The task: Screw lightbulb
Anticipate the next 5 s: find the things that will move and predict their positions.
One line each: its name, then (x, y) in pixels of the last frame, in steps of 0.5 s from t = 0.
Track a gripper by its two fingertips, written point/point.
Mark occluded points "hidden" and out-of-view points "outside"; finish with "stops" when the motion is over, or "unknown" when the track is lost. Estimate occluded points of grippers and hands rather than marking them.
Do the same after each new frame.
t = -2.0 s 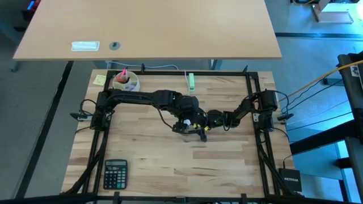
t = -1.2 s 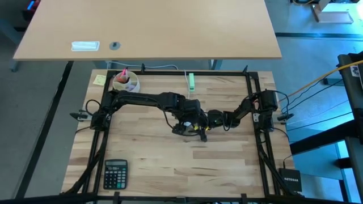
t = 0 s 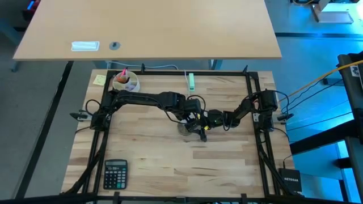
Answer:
robot's left gripper: (185, 114)/(192, 123) (191, 110)/(190, 123) (189, 113)/(183, 125) (193, 116)/(183, 124) (192, 118)/(183, 124) (189, 115)/(189, 125) (187, 117)/(192, 125) (187, 111)/(192, 119) (192, 111)/(188, 121) (190, 115)/(183, 122) (185, 106)/(180, 115)

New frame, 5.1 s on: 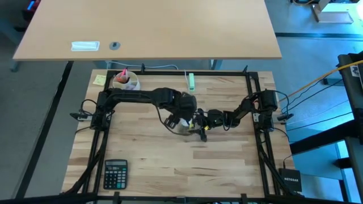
robot's left gripper: (186, 108)/(180, 117) (190, 116)/(183, 124) (192, 116)/(186, 125) (192, 116)/(186, 127) (191, 117)/(187, 127) (186, 117)/(193, 124) (187, 115)/(194, 125) (190, 113)/(186, 126) (189, 114)/(182, 126) (191, 116)/(184, 127) (193, 118)/(185, 128)

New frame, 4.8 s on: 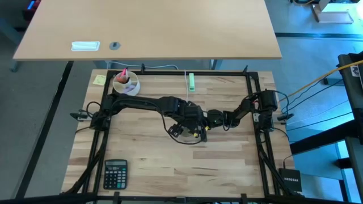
robot's left gripper: (191, 117)/(184, 128) (190, 118)/(188, 127) (186, 117)/(194, 125) (188, 109)/(191, 121) (188, 111)/(184, 123) (180, 111)/(176, 122) (187, 123)/(181, 134) (191, 116)/(183, 126) (192, 118)/(183, 127) (191, 119)/(185, 127) (186, 117)/(191, 126)

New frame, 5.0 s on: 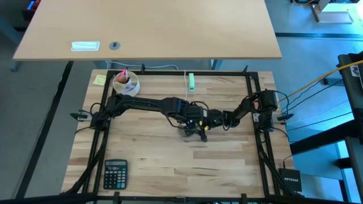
robot's left gripper: (186, 117)/(191, 126) (187, 117)/(192, 127) (187, 115)/(185, 127) (193, 120)/(187, 130) (195, 118)/(188, 130) (198, 119)/(191, 133) (199, 119)/(190, 131) (195, 117)/(184, 128) stops

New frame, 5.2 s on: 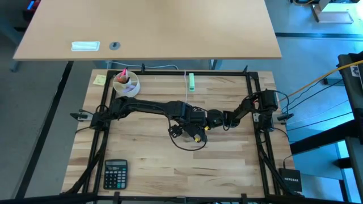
robot's left gripper: (193, 120)/(183, 129) (190, 118)/(187, 127) (192, 122)/(195, 131) (191, 120)/(194, 131) (189, 118)/(191, 130) (196, 117)/(197, 129) (197, 118)/(197, 132) (200, 121)/(199, 136) (195, 119)/(195, 135) (189, 125)/(187, 141) (203, 125)/(200, 142)

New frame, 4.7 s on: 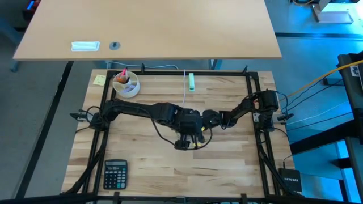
robot's left gripper: (192, 127)/(189, 143) (206, 122)/(204, 139) (199, 143)/(193, 157) (194, 133)/(187, 150) (180, 125)/(180, 143) (178, 117)/(178, 132) (187, 120)/(185, 134) (188, 120)/(186, 133) (185, 120)/(189, 129) (187, 121)/(195, 129) (191, 120)/(189, 133)

